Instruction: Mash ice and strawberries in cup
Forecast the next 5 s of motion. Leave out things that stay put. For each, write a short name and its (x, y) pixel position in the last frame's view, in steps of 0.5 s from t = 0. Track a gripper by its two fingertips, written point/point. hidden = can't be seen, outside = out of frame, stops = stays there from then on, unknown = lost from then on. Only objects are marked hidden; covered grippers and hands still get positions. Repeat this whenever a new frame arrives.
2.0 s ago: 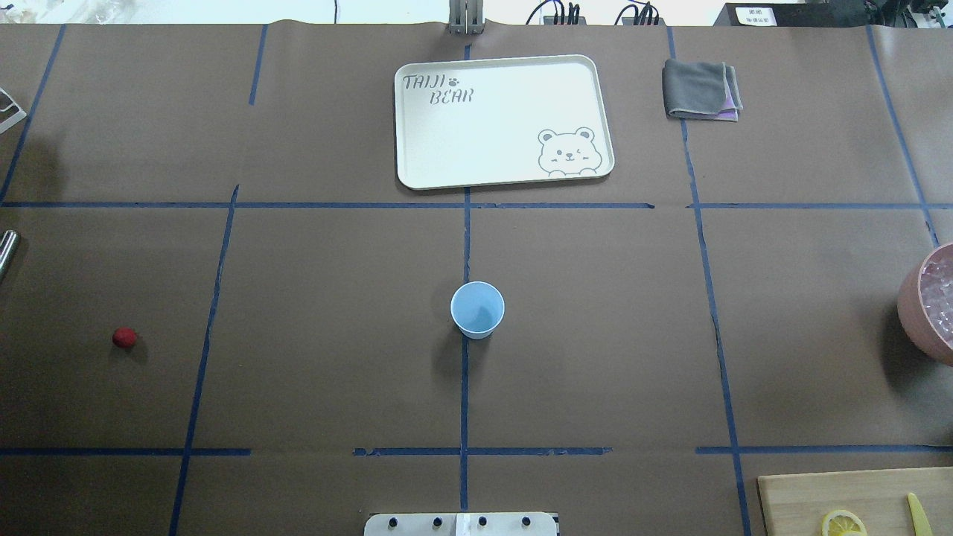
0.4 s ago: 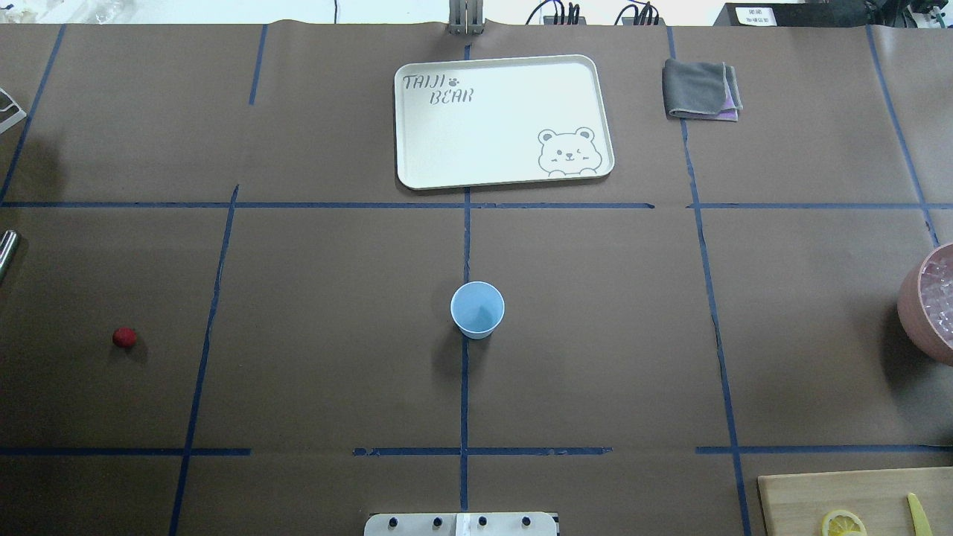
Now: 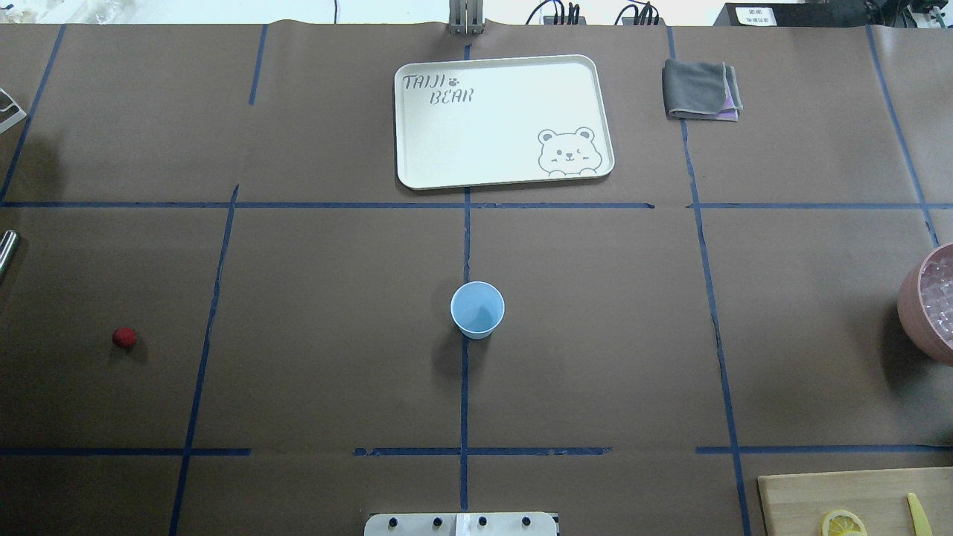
clear ice cube: hidden hidden hidden hidden hidden hidden hidden hidden (869, 257) (685, 242) (547, 261)
robot's right gripper: outside outside outside outside outside outside outside outside (862, 248)/(876, 255) (678, 234)/(690, 244) (525, 258)/(536, 268)

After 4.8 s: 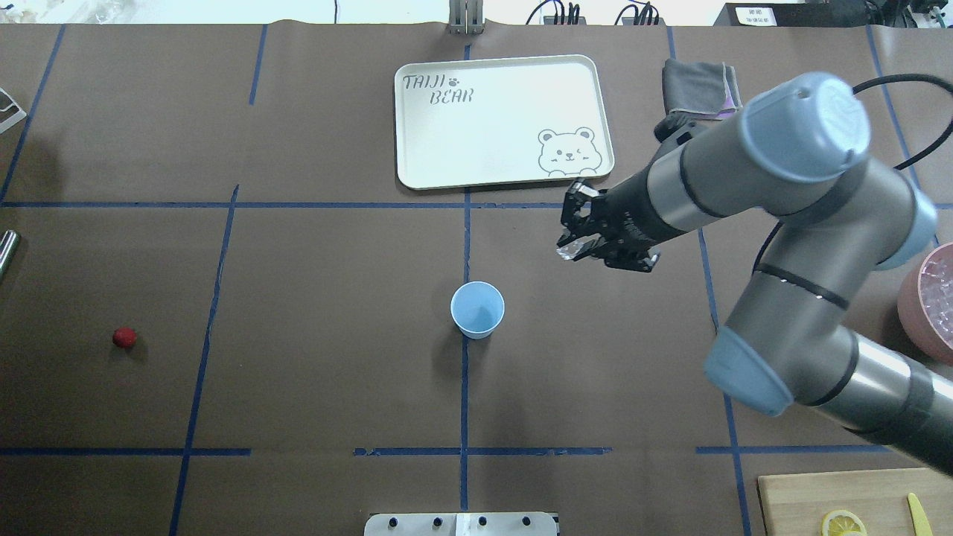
clear ice cube: (569, 250) (507, 282) (485, 301) (475, 310) stops
robot's right gripper: (566, 244)/(578, 254) (492, 285)/(503, 294) (469, 287)/(480, 297) (459, 272)/(494, 304) (599, 221)/(646, 261) (805, 236)/(863, 261) outside outside outside stops

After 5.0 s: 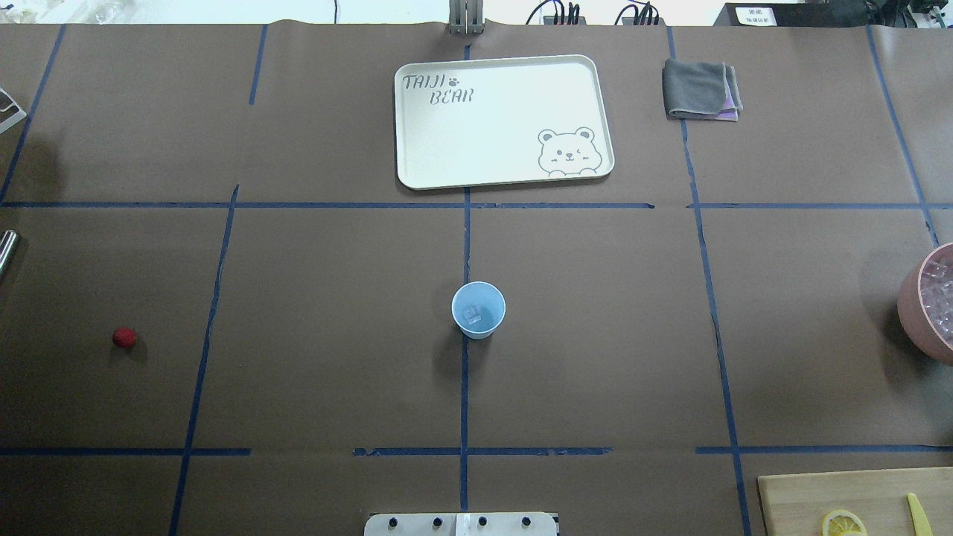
robot's right gripper: outside outside outside outside outside outside outside outside outside (896, 238)/(910, 247) (669, 231)/(681, 242)

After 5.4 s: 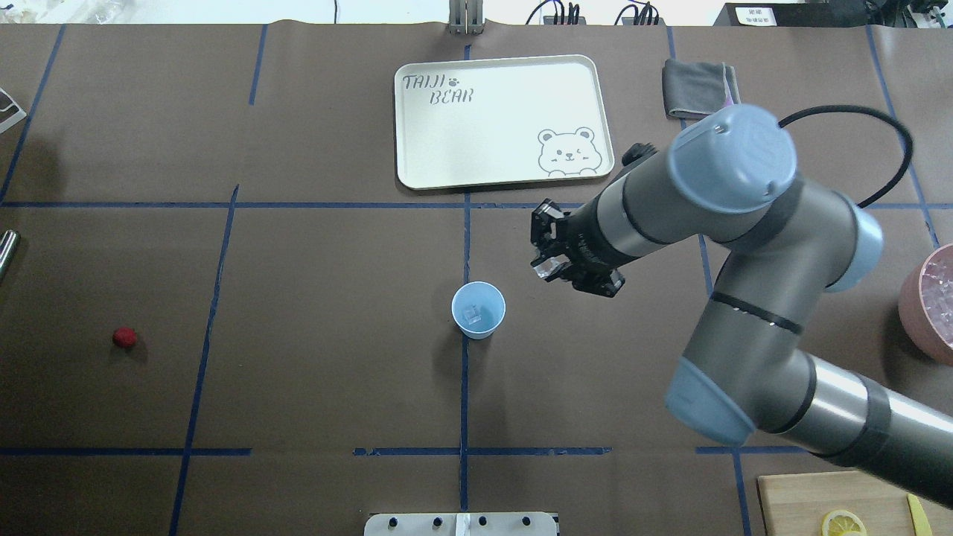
clear ice cube: (546, 268) (518, 286) (490, 305) (482, 312) stops
robot's right gripper: (538, 265)/(550, 276) (489, 297)/(500, 308) (475, 299)/(487, 310) (467, 281)/(504, 316) (600, 238)/(639, 275) (785, 236)/(837, 269) (905, 242)/outside (949, 268)/outside outside outside (952, 292)/outside

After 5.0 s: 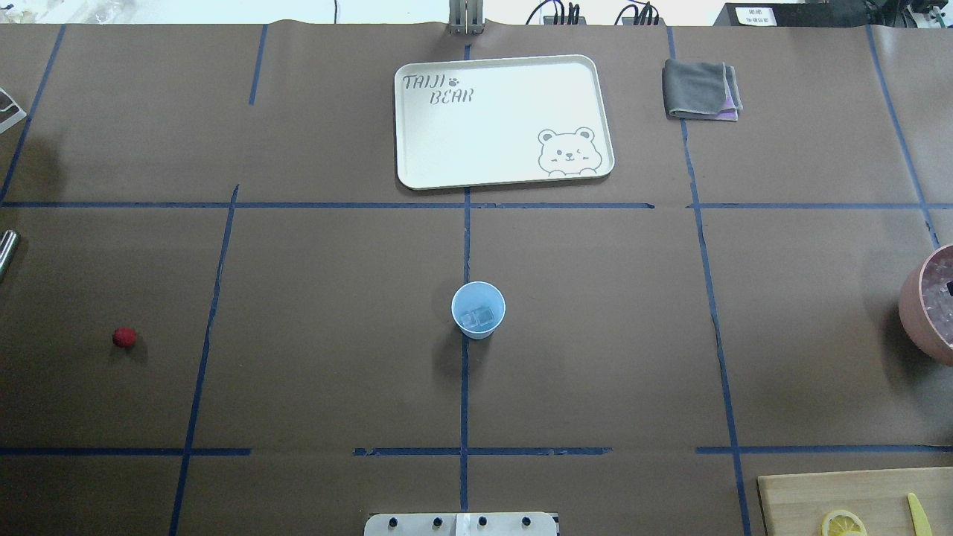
clear ice cube: hidden hidden hidden hidden hidden hidden (723, 260) (571, 279) (484, 298) (483, 307) (481, 316)
robot's right gripper: (952, 292)/outside (951, 294)/outside outside outside outside (881, 257)/(893, 263) (703, 249)/(714, 257) (525, 278)/(537, 287) (476, 289)/(487, 298) (469, 285)/(494, 305) (497, 258)/(542, 296)

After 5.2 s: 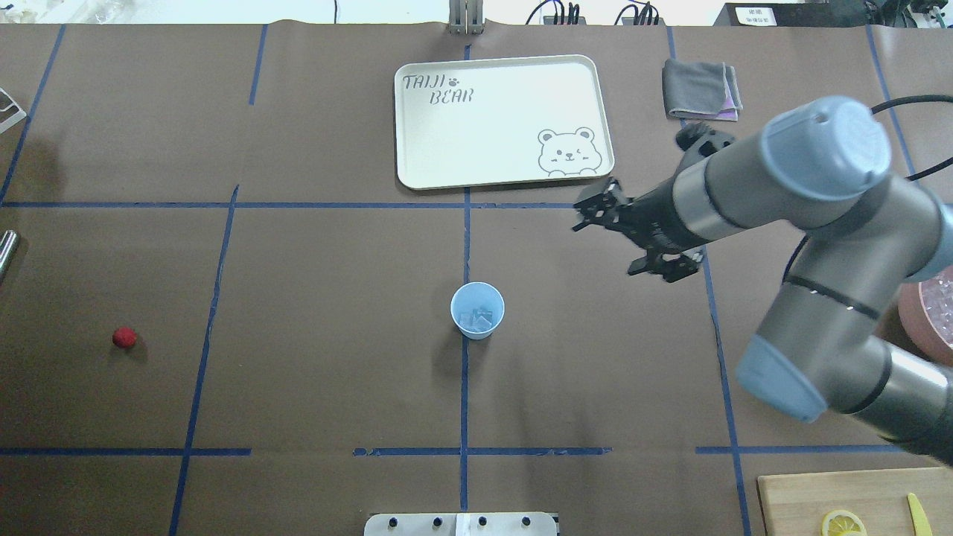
red strawberry: (125, 338) (125, 338) (125, 338) (125, 338) (125, 338) (125, 338) (125, 338) (125, 338) (145, 340) (269, 317) (368, 296)
robot's left gripper: outside outside/(31, 262) (44, 312)/(103, 312) (74, 328)/(133, 329) (85, 328)/(141, 328) (92, 329)/(143, 330) (97, 332)/(143, 333) (108, 333)/(141, 334) (130, 334)/(148, 335) (234, 311)/(251, 309) (421, 286)/(439, 280)
robot's right gripper: (577, 229)/(626, 269) (758, 211)/(813, 241) (802, 216)/(857, 243) (805, 216)/(860, 243) (805, 215)/(861, 242) (805, 215)/(860, 242) (805, 215)/(861, 242) (805, 215)/(861, 242) (809, 211)/(865, 239) (824, 206)/(879, 235) (841, 206)/(896, 237)

